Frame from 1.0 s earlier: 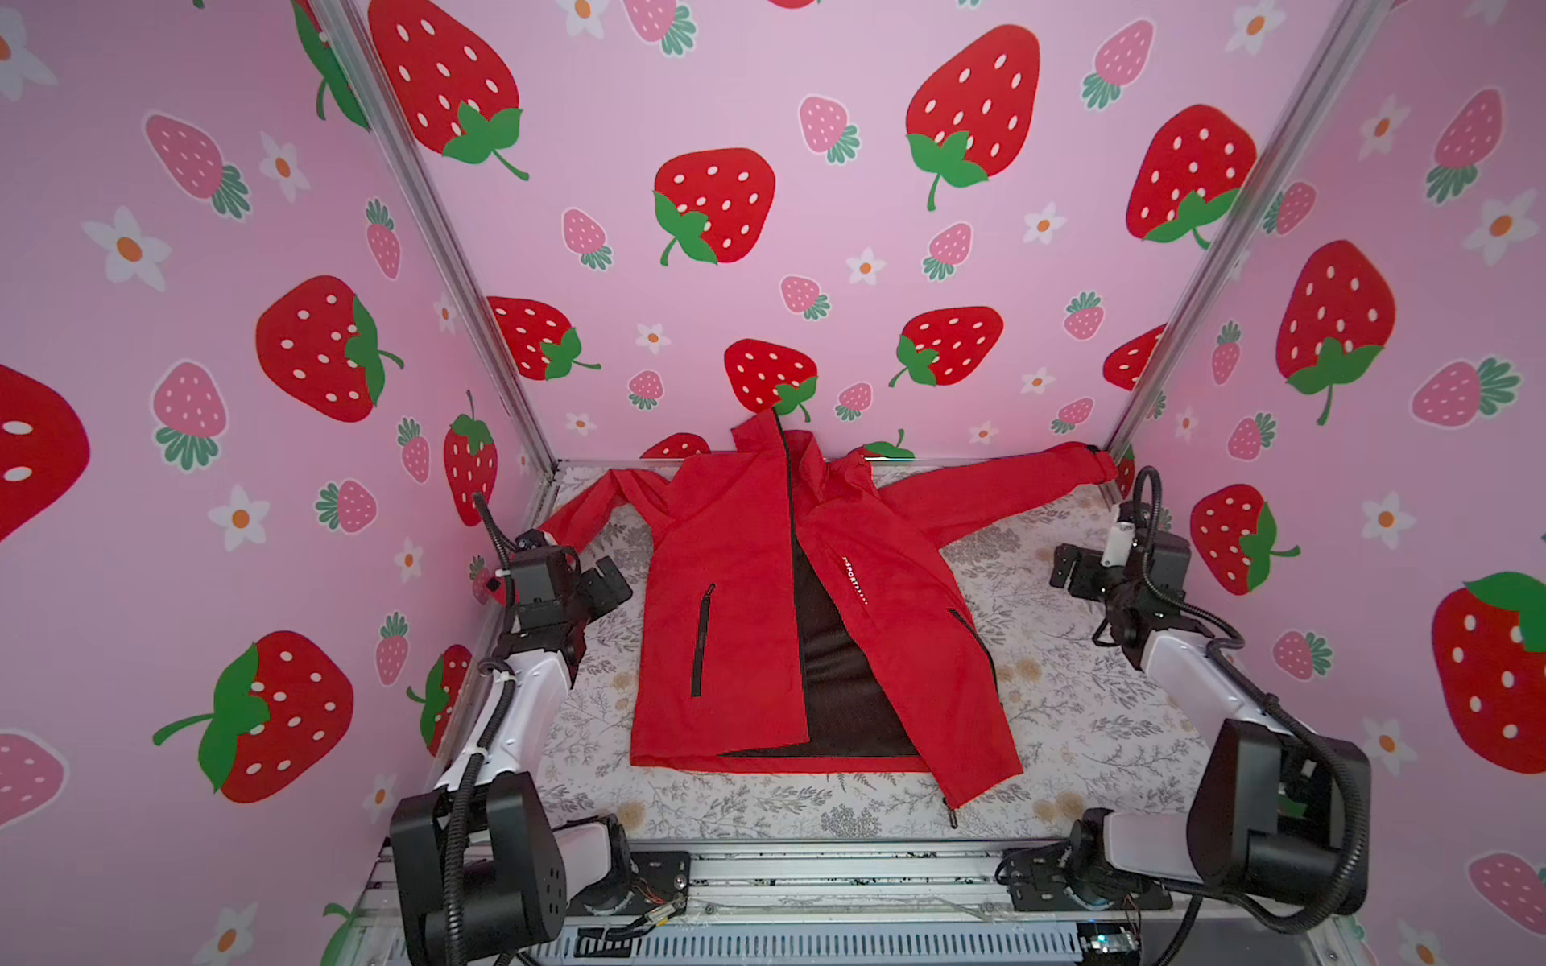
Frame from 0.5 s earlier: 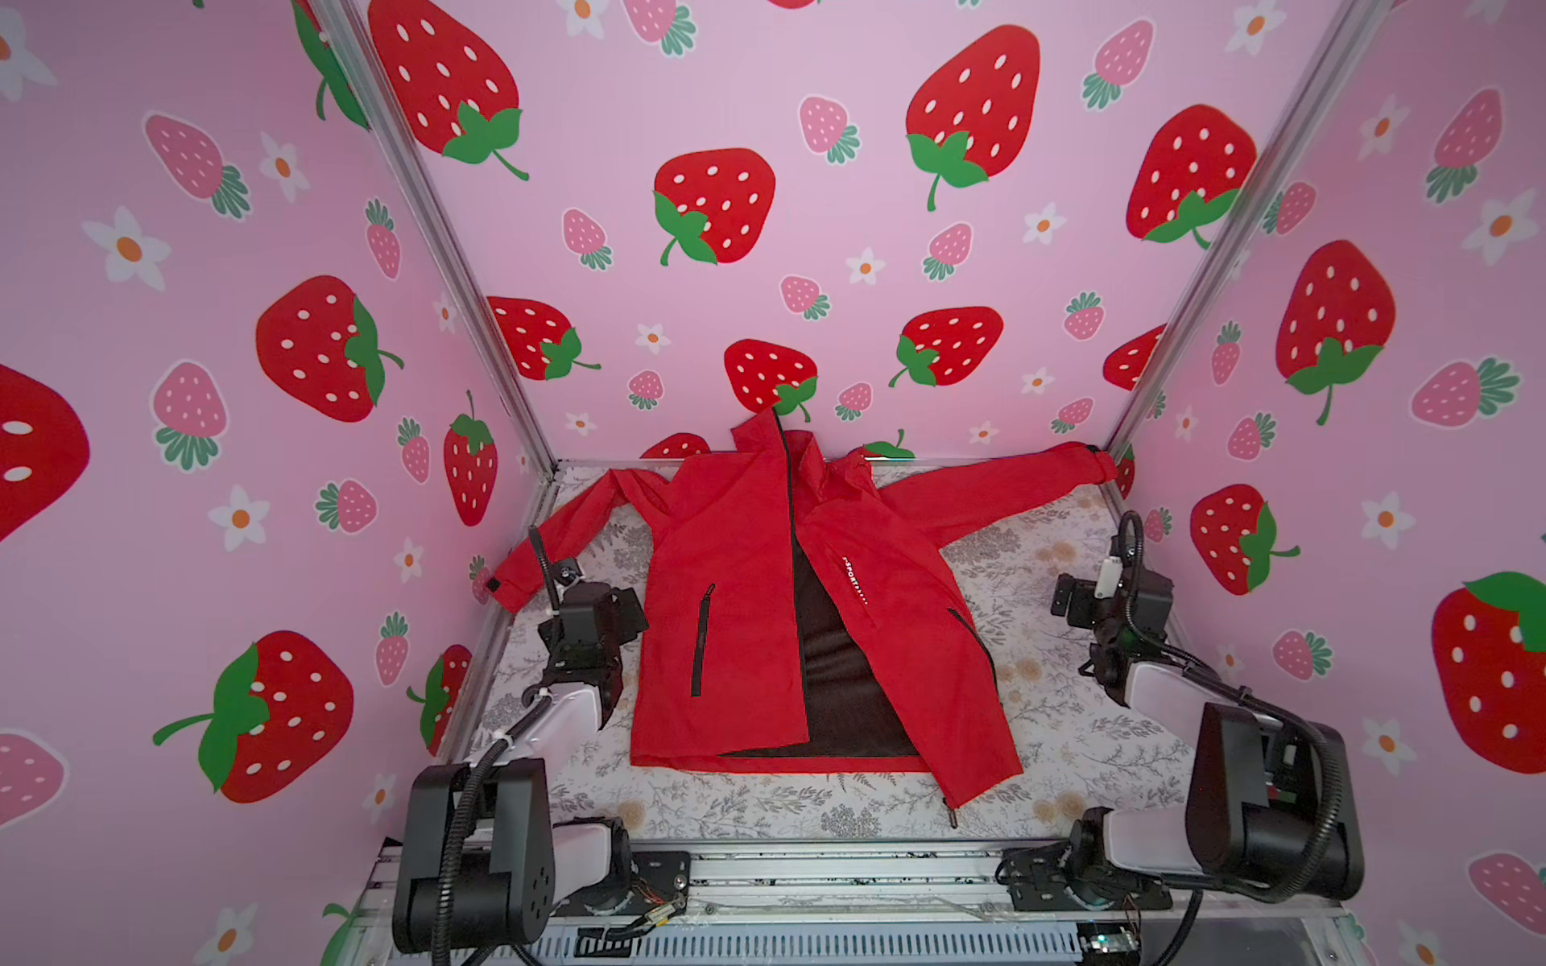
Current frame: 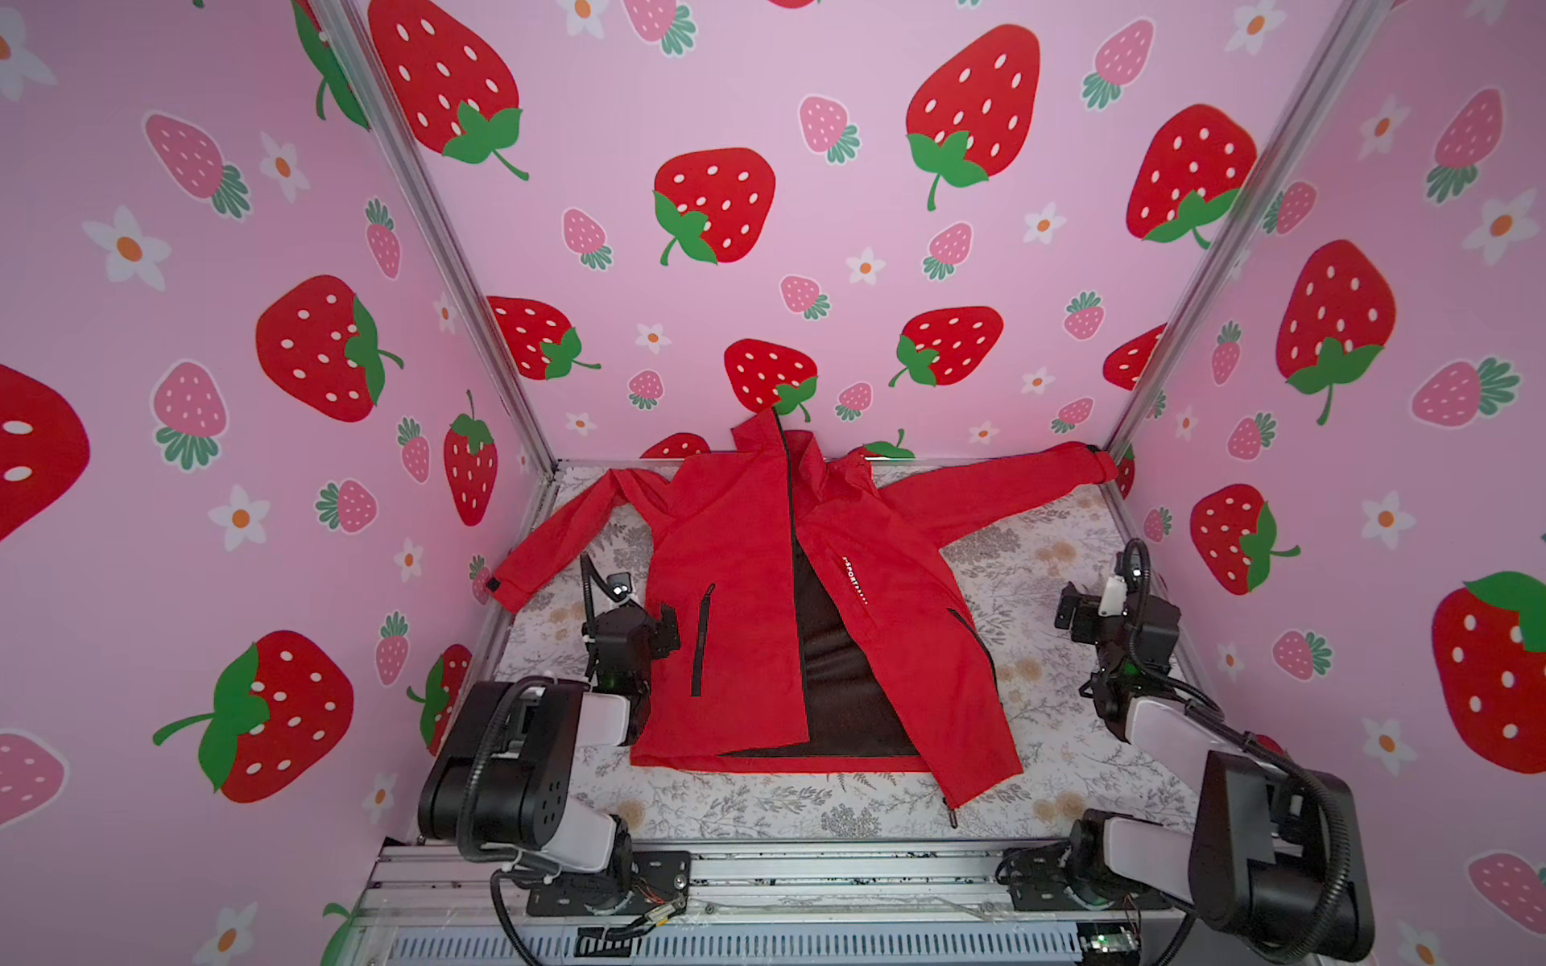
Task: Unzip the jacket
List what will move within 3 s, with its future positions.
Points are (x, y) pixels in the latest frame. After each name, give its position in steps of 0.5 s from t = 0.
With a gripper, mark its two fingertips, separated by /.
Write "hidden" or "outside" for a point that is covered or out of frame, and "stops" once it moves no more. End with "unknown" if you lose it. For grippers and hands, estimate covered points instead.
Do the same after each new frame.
robot's right gripper: (1073, 584)/(1137, 596) (1025, 597)/(1080, 598) stops

